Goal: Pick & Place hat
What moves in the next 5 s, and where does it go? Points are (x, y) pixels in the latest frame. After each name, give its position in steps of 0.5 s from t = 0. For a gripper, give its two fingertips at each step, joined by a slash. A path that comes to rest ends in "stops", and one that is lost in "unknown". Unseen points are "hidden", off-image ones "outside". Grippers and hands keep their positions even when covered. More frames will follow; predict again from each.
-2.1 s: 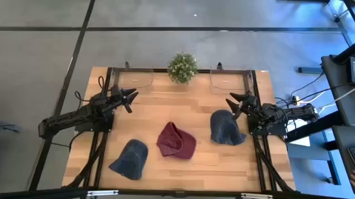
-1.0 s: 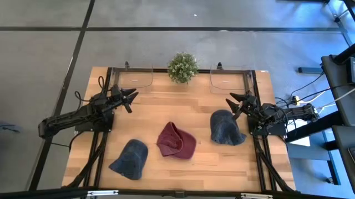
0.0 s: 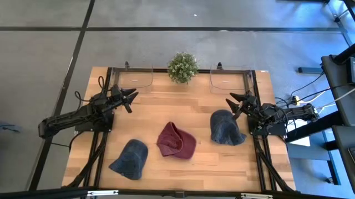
blue denim cap: (226, 129) (226, 129) (226, 129) (226, 129) (226, 129) (226, 129) (226, 129) (227, 129) (224, 127) (212, 114) (213, 87)
robot's right gripper: (226, 99)/(230, 93) (226, 99)/(230, 93) (226, 99)/(230, 93) (231, 96)/(233, 90) (219, 95)/(223, 88) (221, 126)/(228, 122) (225, 142)/(232, 139) (223, 143)/(230, 142) (226, 141)/(227, 140) (215, 115)/(216, 114) (218, 79)/(218, 77)

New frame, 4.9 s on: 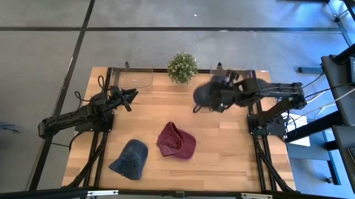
blue denim cap: (210, 92) (225, 68) (239, 66) (236, 71) (236, 75) stops
robot's right gripper: (216, 87)/(216, 85) (240, 60)/(241, 58) (249, 55)/(250, 53) (242, 61)/(242, 60) (246, 69)/(246, 67) (246, 70)/(247, 66) (248, 57)/(249, 53) (244, 63)/(245, 59) (241, 67)/(242, 63) (204, 98)/(203, 94) (199, 126)/(199, 123)

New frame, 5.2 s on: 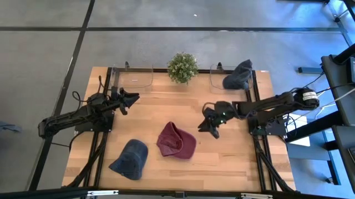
maroon cap: (176, 142) (176, 142) (176, 137) (174, 125) (174, 117) (174, 111) (175, 106) (175, 112) (177, 118) (178, 118) (179, 121)
robot's right gripper: (198, 131)/(198, 128) (195, 138)/(196, 133) (190, 143)/(191, 137) (189, 134)/(189, 134) (193, 99)/(193, 99) (188, 103)/(188, 103) (186, 108)/(186, 107) (183, 129)/(182, 127) (185, 130)/(184, 128) (187, 134)/(184, 126) (192, 136)/(190, 127)

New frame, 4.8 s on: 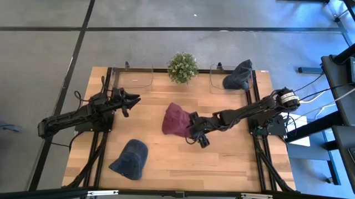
maroon cap: (179, 121) (180, 122) (180, 122) (180, 122) (180, 122) (180, 122) (180, 122) (180, 122) (177, 119) (159, 102) (147, 91)
robot's left gripper: (140, 96)/(141, 99) (147, 102)/(147, 105) (163, 104)/(164, 105) (166, 107)/(168, 108) (166, 111)/(169, 112) (168, 111)/(170, 111) (168, 111)/(170, 112) (169, 111)/(171, 112) (171, 109)/(171, 109) (161, 95)/(161, 95) (140, 75)/(141, 75)
robot's right gripper: (189, 138)/(186, 130) (199, 126)/(200, 118) (200, 119)/(202, 111) (200, 119)/(201, 111) (200, 119)/(201, 111) (200, 119)/(201, 111) (200, 119)/(201, 111) (200, 119)/(201, 111) (200, 119)/(201, 111) (200, 119)/(201, 110) (198, 114)/(201, 105)

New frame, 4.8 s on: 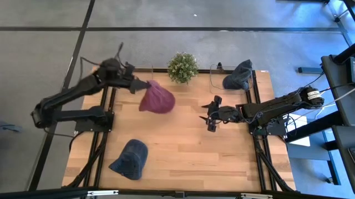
maroon cap: (157, 99) (131, 79) (133, 75) (129, 75) (126, 75) (126, 72) (118, 74) (120, 75) stops
robot's left gripper: (151, 85)/(151, 85) (130, 69)/(131, 69) (130, 65)/(131, 65) (123, 61)/(123, 62) (117, 58)/(118, 59) (118, 54)/(118, 55) (117, 63)/(117, 63) (115, 64)/(118, 66) (117, 63)/(121, 65) (139, 95)/(142, 97) (139, 136)/(141, 139)
robot's right gripper: (199, 116)/(201, 107) (198, 110)/(201, 102) stops

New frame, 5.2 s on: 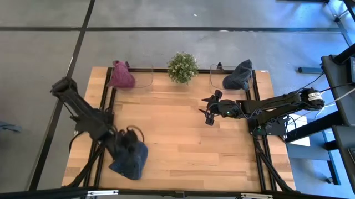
blue denim cap: (130, 160) (130, 160) (133, 160) (136, 159) (148, 149) (170, 125) (183, 123) (185, 124) stops
robot's left gripper: (135, 149)/(137, 153) (130, 155)/(129, 160) (134, 153)/(133, 157) (135, 155)/(134, 157) (144, 144)/(144, 144) (166, 119)/(166, 119) (180, 123)/(180, 123) (182, 121)/(183, 121) stops
robot's right gripper: (198, 109)/(201, 100) (197, 112)/(200, 104) (197, 114)/(200, 106) (197, 114)/(200, 106) (195, 113)/(197, 105) (194, 121)/(196, 111) (193, 134)/(195, 126) (195, 137)/(197, 129) (195, 136)/(198, 129) (195, 140)/(198, 133) (195, 135)/(198, 128)

